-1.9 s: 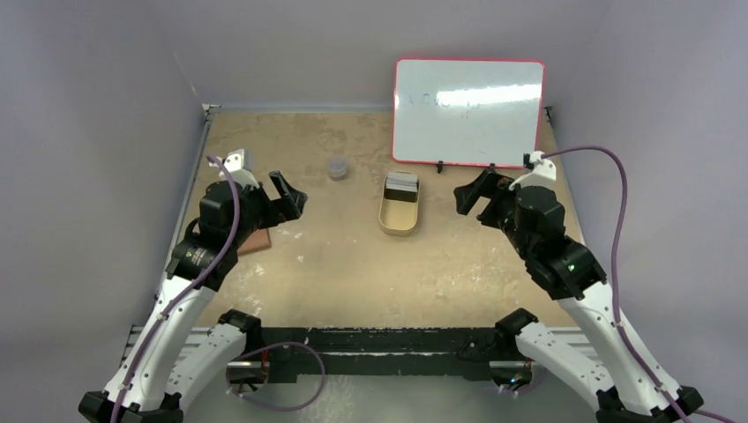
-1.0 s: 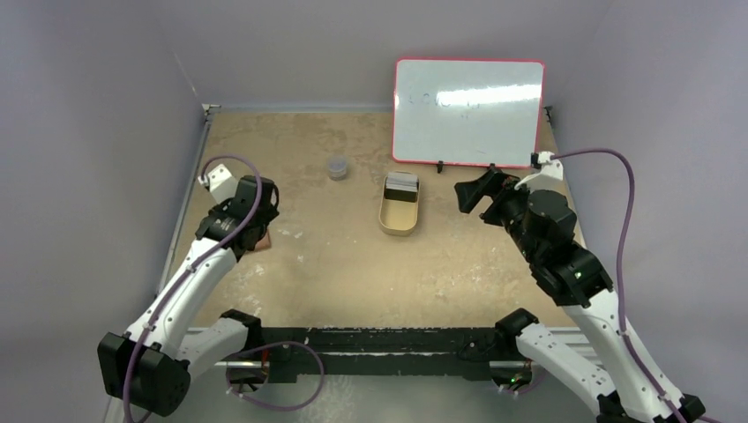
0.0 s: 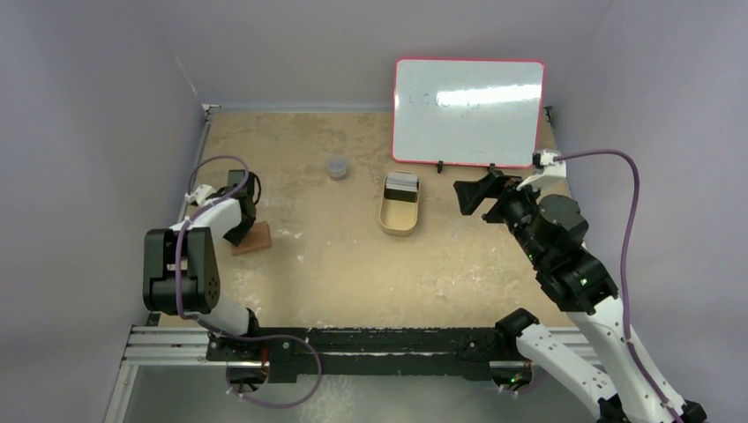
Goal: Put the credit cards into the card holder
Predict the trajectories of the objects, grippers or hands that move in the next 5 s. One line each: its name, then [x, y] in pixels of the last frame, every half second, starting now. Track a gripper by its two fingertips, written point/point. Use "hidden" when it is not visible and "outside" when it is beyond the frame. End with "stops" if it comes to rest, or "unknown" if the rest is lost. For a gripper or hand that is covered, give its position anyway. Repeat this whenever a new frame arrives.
brown leather card holder: [250, 240] [315, 234] [360, 243] [363, 247] [365, 249] [365, 249] [365, 249] [370, 252] [370, 253] [369, 255] [367, 259]
robot's left gripper: [235, 240]/[242, 230] [296, 225]/[303, 220] [348, 239]/[363, 235] [296, 205]/[324, 197] [266, 212]/[296, 205] [249, 213]/[281, 203] stops
robot's right gripper: [457, 181]/[490, 183] [450, 184]/[482, 186] [423, 217]/[441, 219] [383, 236]/[399, 233] [360, 233]/[371, 229] [357, 239]/[367, 234] [364, 238]/[366, 237] [370, 240]/[370, 240] [367, 241]/[374, 236] [366, 248]/[372, 241] [368, 244]/[368, 244]

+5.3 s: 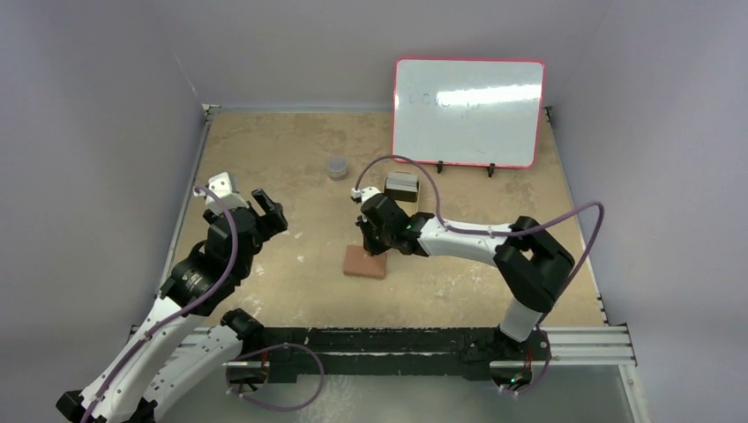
brown leather card holder: [366, 262] [362, 268] [363, 268] [365, 265] [368, 263] [373, 262] [377, 263] [384, 262] stops
robot's left gripper: [251, 216]/[280, 205] [305, 244]/[323, 237] [320, 256]/[336, 250] [325, 260]/[340, 253] [334, 271]/[346, 263] [338, 268]/[349, 259] [343, 265]/[354, 256] [356, 262]/[362, 257] [362, 261]/[368, 257] [367, 261]/[368, 260] [361, 263]/[363, 263]
robot's right gripper: [366, 245]/[366, 245] [368, 253]/[368, 253] [374, 260]/[374, 260] [392, 255]/[392, 255] [402, 254]/[402, 254] [409, 261]/[409, 261] [414, 264]/[414, 264] [415, 265]/[415, 265] [413, 264]/[413, 264] [415, 263]/[416, 263] [400, 242]/[409, 244]

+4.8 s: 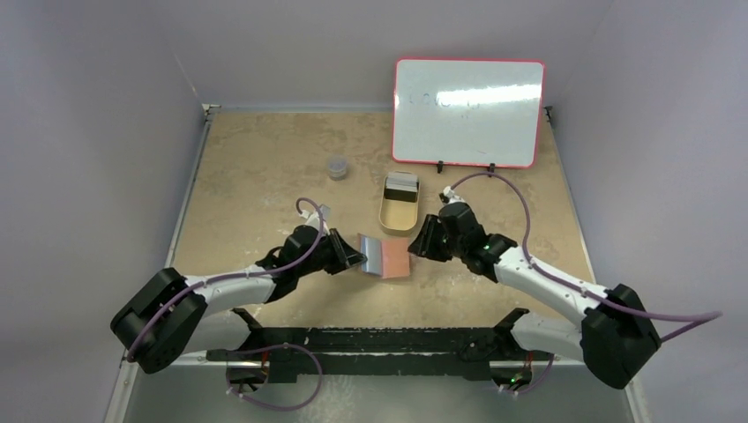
robot's left gripper: [364, 258]/[366, 257] [359, 265]/[363, 264] stops
robot's right gripper: [409, 248]/[418, 250] [380, 247]/[389, 247] [369, 248]/[381, 249] [363, 255]/[377, 255] [371, 255]/[387, 256] [375, 244]/[391, 244] [360, 250]/[372, 250] [368, 253]/[380, 252] [389, 263]/[397, 263] [390, 262]/[398, 262] [389, 250]/[398, 249]

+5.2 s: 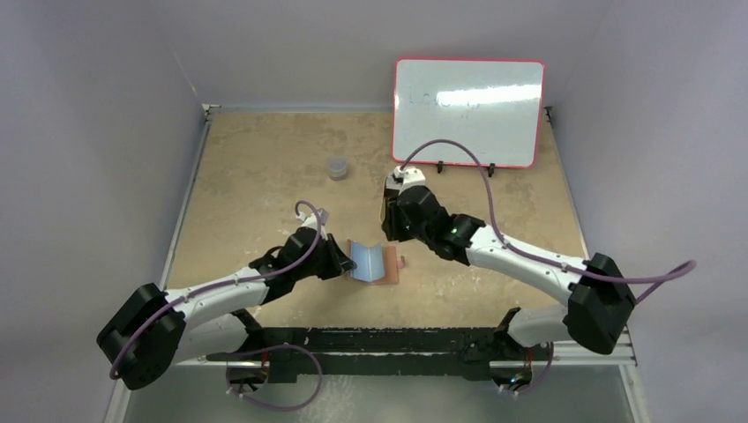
black credit card: [401, 194] [401, 194] [401, 194] hidden hidden hidden hidden hidden [373, 247] [379, 258] [382, 260]
robot's right gripper: [385, 225]/[395, 223] [398, 184]/[411, 173] [399, 198]/[410, 180] [402, 193]/[411, 177] [405, 187]/[411, 177] [407, 181]/[408, 181] [401, 183]/[401, 183] [383, 221]/[383, 221] [377, 243]/[377, 243] [385, 259]/[385, 259] [387, 260]/[387, 260]

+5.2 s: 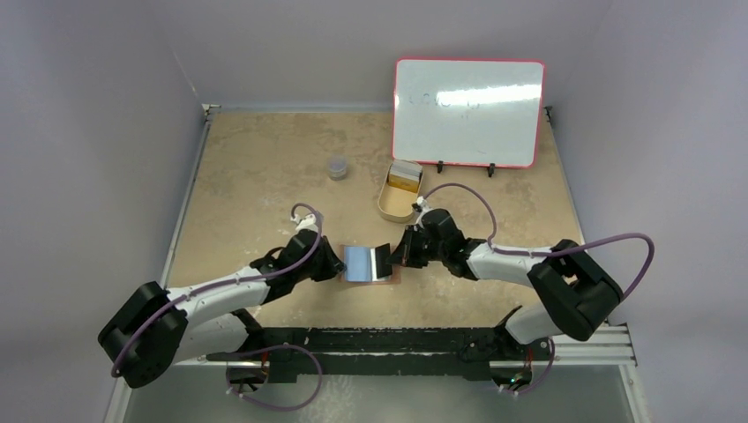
robot's right gripper: [387, 261]/[387, 261] [382, 257]/[382, 257] [381, 257]/[381, 257] [381, 258]/[381, 258] [383, 260]/[383, 260] [380, 262]/[380, 262] [382, 263]/[382, 263] [381, 264]/[381, 264] [381, 266]/[381, 266] [376, 265]/[376, 265] [372, 265]/[378, 267]

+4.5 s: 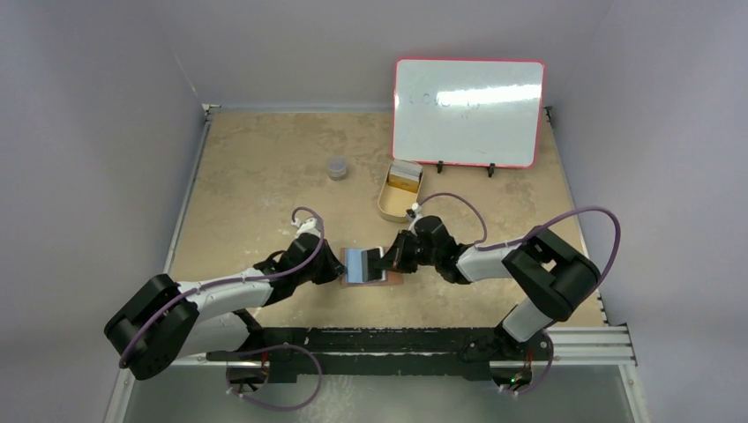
robot's left gripper: [345, 269]/[346, 269] [345, 269]/[346, 269] [346, 270]/[347, 269] [346, 270]/[347, 270] [347, 270]/[347, 270] [347, 270]/[348, 270] [348, 269]/[349, 269] [350, 268]/[350, 268] [356, 267]/[359, 266] [360, 265]/[361, 264] [362, 265]/[363, 265]

